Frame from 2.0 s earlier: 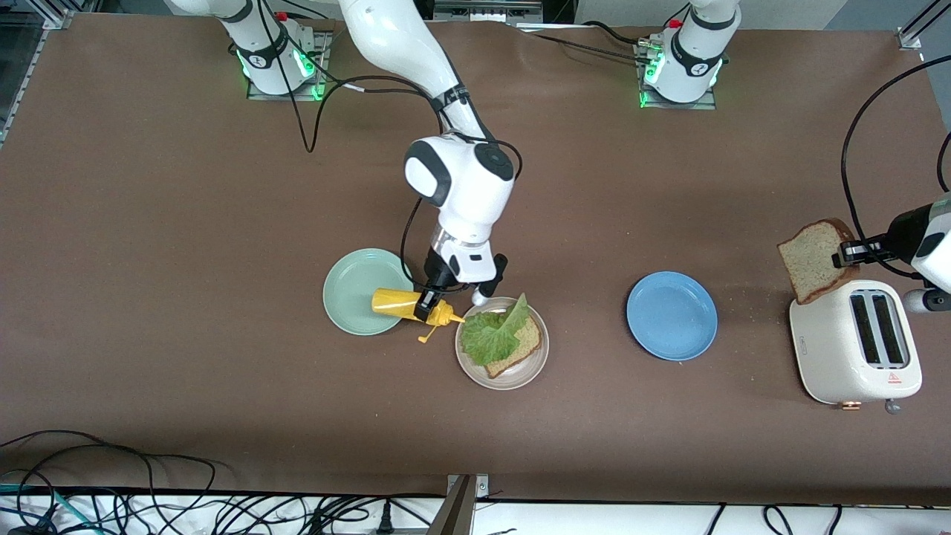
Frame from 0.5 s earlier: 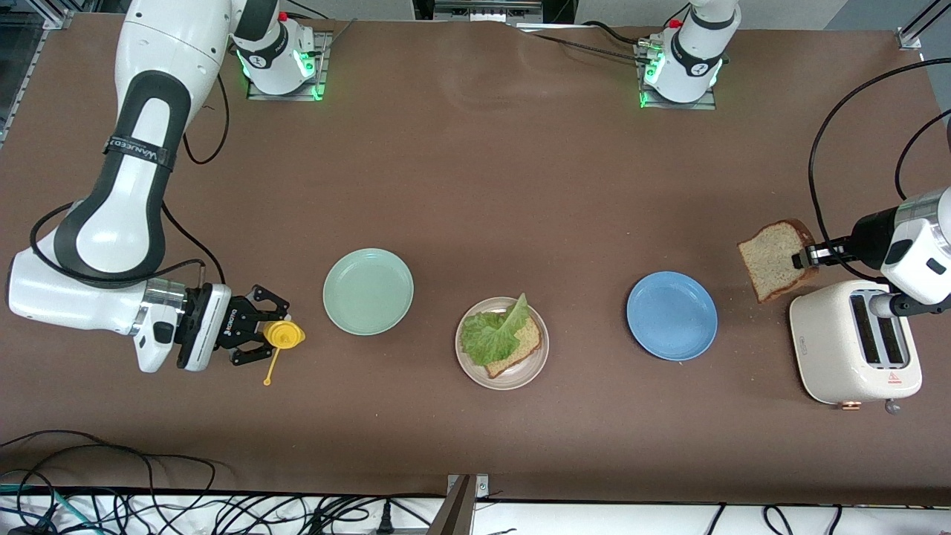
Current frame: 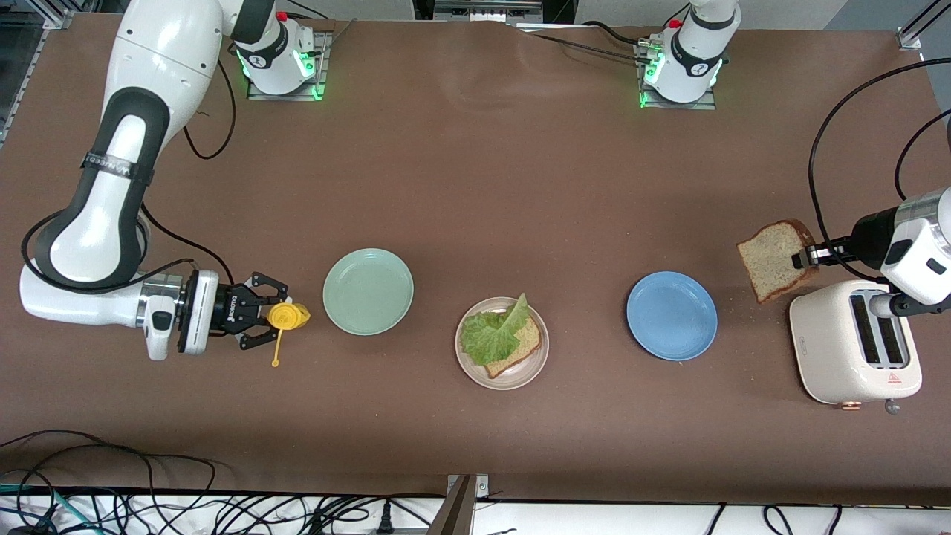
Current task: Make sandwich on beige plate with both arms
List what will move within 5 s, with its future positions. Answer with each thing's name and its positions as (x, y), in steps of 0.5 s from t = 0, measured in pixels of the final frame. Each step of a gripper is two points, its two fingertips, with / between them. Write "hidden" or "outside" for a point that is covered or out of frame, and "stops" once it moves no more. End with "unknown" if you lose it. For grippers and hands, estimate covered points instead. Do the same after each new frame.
yellow mustard bottle: (288, 315) (291, 300) (293, 294) (294, 289) (296, 283) stops
bread slice: (776, 260) (774, 261) (724, 274) (674, 288) (621, 303) (545, 322) (527, 326) (511, 330) (505, 331) (505, 331) (479, 337)
robot's left gripper: (798, 261)/(803, 260) (794, 261)/(798, 261) (785, 267)/(789, 266) (662, 293)/(665, 292) (635, 302)/(639, 300) (556, 320)/(559, 318) (516, 329)/(520, 327) (516, 329)/(519, 327) (516, 329)/(519, 327) (515, 328)/(518, 326) (489, 332)/(492, 330)
robot's right gripper: (305, 319)/(306, 313) (303, 301)/(304, 296) (304, 286)/(304, 281) (306, 285)/(306, 280) (307, 285)/(307, 276) (296, 300)/(297, 264) (275, 302)/(277, 261) (252, 312)/(257, 271) (231, 334)/(240, 295) (193, 341)/(213, 308) (168, 337)/(207, 314)

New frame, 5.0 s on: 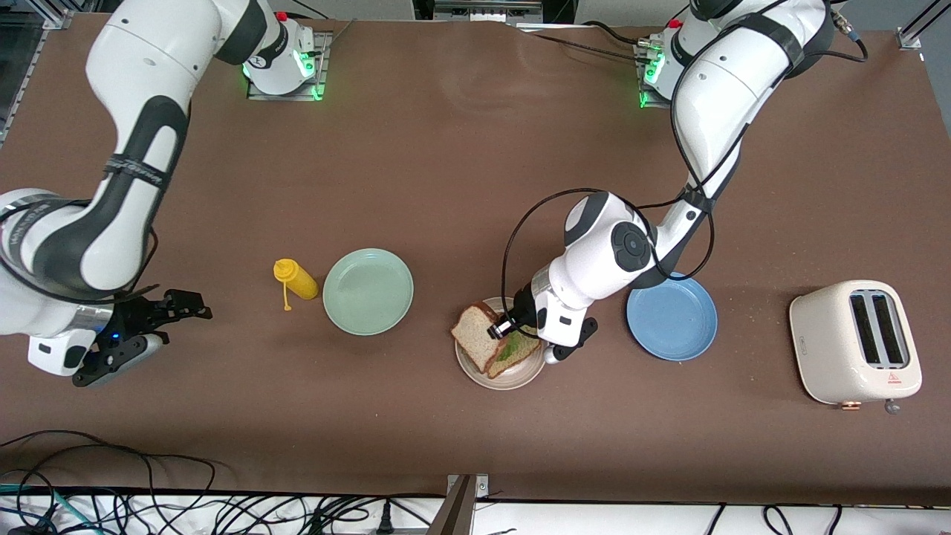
bread slice: (478, 337) (485, 343) (488, 345) (491, 346) (495, 346) stops
robot's left gripper: (489, 332)/(492, 330) (495, 338)/(498, 336) (505, 342)/(508, 340) (504, 341)/(513, 334) (510, 348)/(530, 332) (521, 345)/(544, 326) (547, 354)/(578, 331) (626, 350)/(667, 333) (715, 330)/(766, 322) (756, 319)/(811, 316) (786, 309)/(842, 305)
robot's right gripper: (168, 337)/(207, 314) (178, 318)/(227, 302) (182, 272)/(233, 260) (177, 264)/(229, 253) (171, 263)/(223, 251) (181, 258)/(232, 247) (152, 243)/(204, 231) (116, 223)/(170, 214) (66, 163)/(125, 155) (42, 163)/(103, 157) (42, 180)/(103, 174)

